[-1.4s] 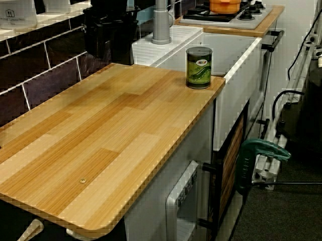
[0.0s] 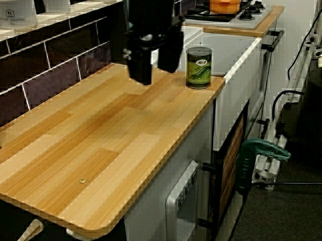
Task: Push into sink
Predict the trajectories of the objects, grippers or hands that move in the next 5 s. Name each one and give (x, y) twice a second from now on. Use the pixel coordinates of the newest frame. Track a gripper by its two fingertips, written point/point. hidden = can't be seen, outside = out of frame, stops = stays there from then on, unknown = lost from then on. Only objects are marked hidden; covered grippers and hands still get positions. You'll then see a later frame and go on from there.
green tin can: (199, 68) (199, 68) (199, 68) (199, 68) (192, 65) (184, 61) (179, 58) (179, 58) (179, 58) hidden hidden
black robot gripper: (143, 83)/(169, 71) (172, 86)/(197, 78) (193, 86)/(217, 81) (200, 81)/(226, 77) (191, 75)/(218, 72) (178, 70)/(205, 67) (163, 69)/(189, 66) (144, 76)/(169, 71) (129, 73)/(146, 71) (149, 59)/(168, 57) (162, 50)/(181, 49)

